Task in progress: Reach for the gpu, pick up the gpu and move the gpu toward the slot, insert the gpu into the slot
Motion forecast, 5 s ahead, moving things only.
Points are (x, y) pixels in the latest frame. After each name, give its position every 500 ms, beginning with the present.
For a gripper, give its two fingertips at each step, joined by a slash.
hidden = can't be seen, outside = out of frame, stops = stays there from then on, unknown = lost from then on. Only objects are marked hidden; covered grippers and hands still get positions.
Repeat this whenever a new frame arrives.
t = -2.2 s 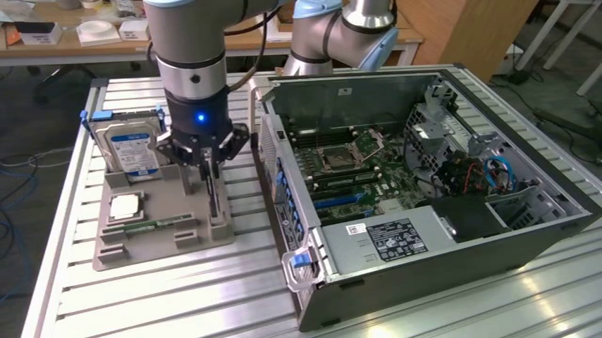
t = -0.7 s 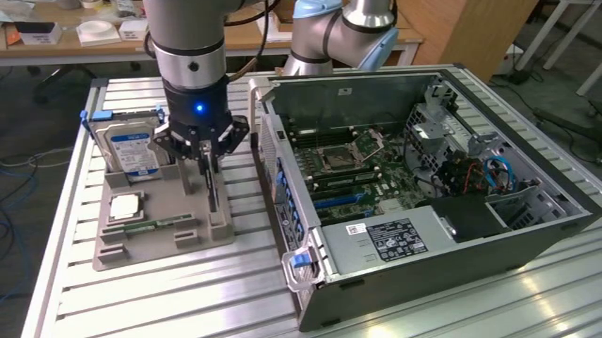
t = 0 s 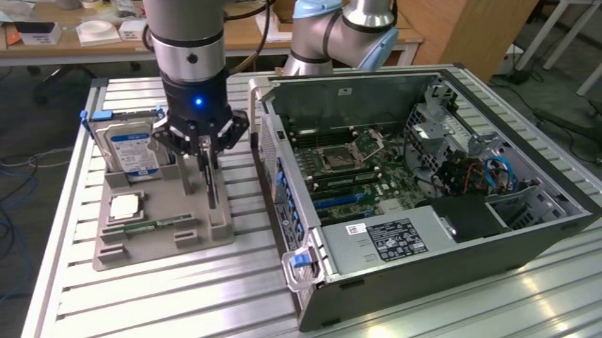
graphics card: (209, 175) (209, 172) (208, 168) (207, 162) (206, 157) (206, 151) (205, 146) (204, 138) (203, 125) (201, 113) (199, 101)
gripper: (213, 167)/(203, 169) (213, 165)/(202, 166) (212, 160)/(202, 162) (212, 156)/(201, 157) (211, 151)/(200, 152) (210, 146)/(199, 147) (210, 140)/(198, 141) (209, 132)/(197, 134) (207, 121)/(195, 122) (205, 107)/(193, 109) (205, 97)/(192, 98)

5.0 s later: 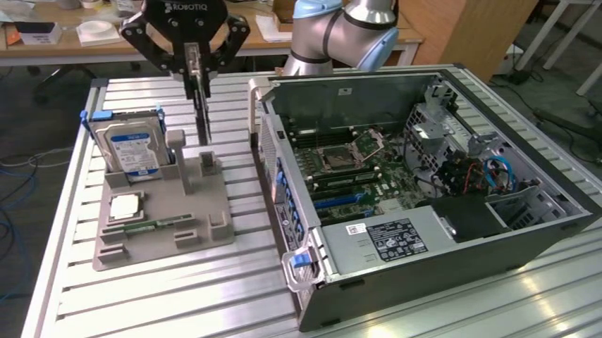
graphics card: (199, 101) (216, 99) (233, 98) (249, 97) (265, 96) (282, 95) (297, 94) (311, 93) (325, 92) (339, 90) (352, 89)
gripper: (205, 97)/(192, 98) (219, 95)/(206, 96) (236, 93)/(223, 94) (252, 91)/(240, 92) (267, 90)/(255, 91) (282, 89)/(271, 89) (297, 87)/(286, 88) (311, 86)/(300, 87) (325, 85)/(315, 85) (339, 84)/(329, 84) (352, 83)/(342, 83)

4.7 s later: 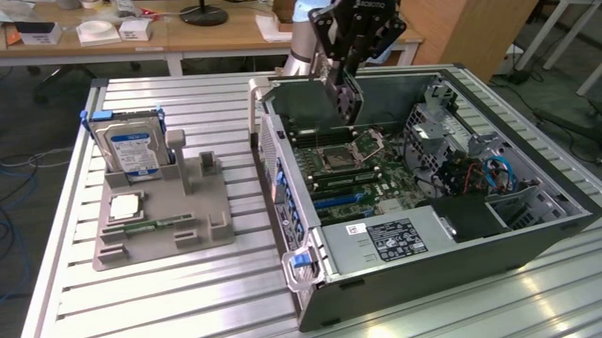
graphics card: (344, 90) (356, 89) (368, 88) (380, 86) (387, 86) stops
gripper: (344, 83)/(334, 84) (357, 82)/(348, 82) (371, 81)/(361, 81) (382, 80)/(373, 80) (390, 79)/(381, 79) (396, 79)/(387, 79) stops

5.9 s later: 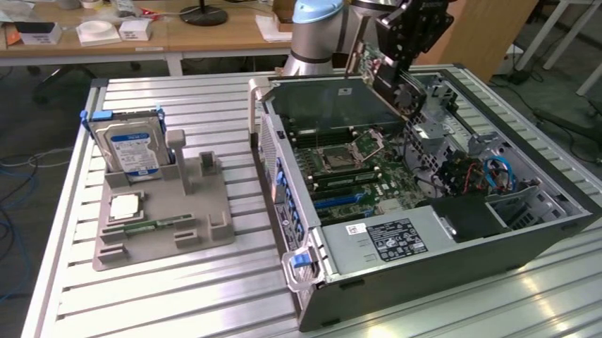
graphics card: (389, 83) (389, 83) (387, 83) (386, 83) (385, 84) (384, 86) (383, 87) (382, 88) (381, 90) stops
gripper: (395, 79)/(388, 80) (395, 79)/(388, 81) (394, 79)/(388, 81) (394, 79)/(388, 82) (393, 80)/(388, 83) (393, 80)/(389, 84) (392, 81)/(389, 85) (391, 83)/(389, 88) (390, 88)/(388, 93) stops

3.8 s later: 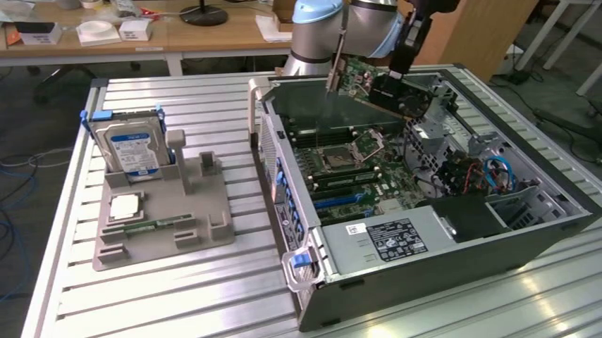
graphics card: (381, 89) (380, 91) (380, 92) (379, 94) (379, 96) (379, 98) (378, 99) (378, 101) stops
gripper: (391, 86)/(388, 91) (390, 88)/(388, 93) (389, 90)/(388, 95) (389, 92)/(388, 97) (388, 94)/(388, 99) (387, 95)/(388, 101) (387, 97)/(389, 103) stops

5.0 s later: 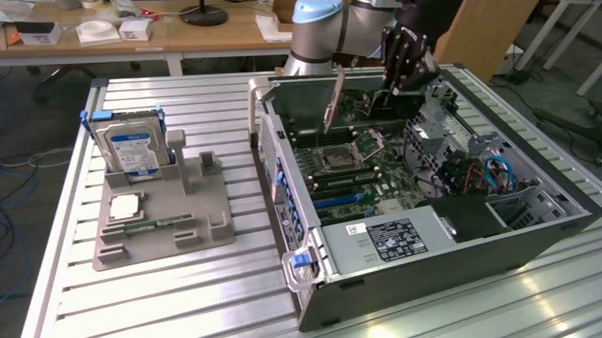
graphics card: (378, 104) (379, 107) (380, 109) (381, 112) (382, 116) (381, 122) (380, 127) (377, 132) (376, 137) (375, 141) (374, 143)
gripper: (384, 99)/(388, 106) (385, 101)/(390, 107) (389, 102)/(393, 108) (389, 105)/(394, 111) (389, 110)/(394, 116) (390, 117)/(395, 123) (387, 121)/(392, 127) (385, 126)/(390, 132) (385, 130)/(389, 136) (383, 134)/(387, 140) (383, 137)/(387, 143)

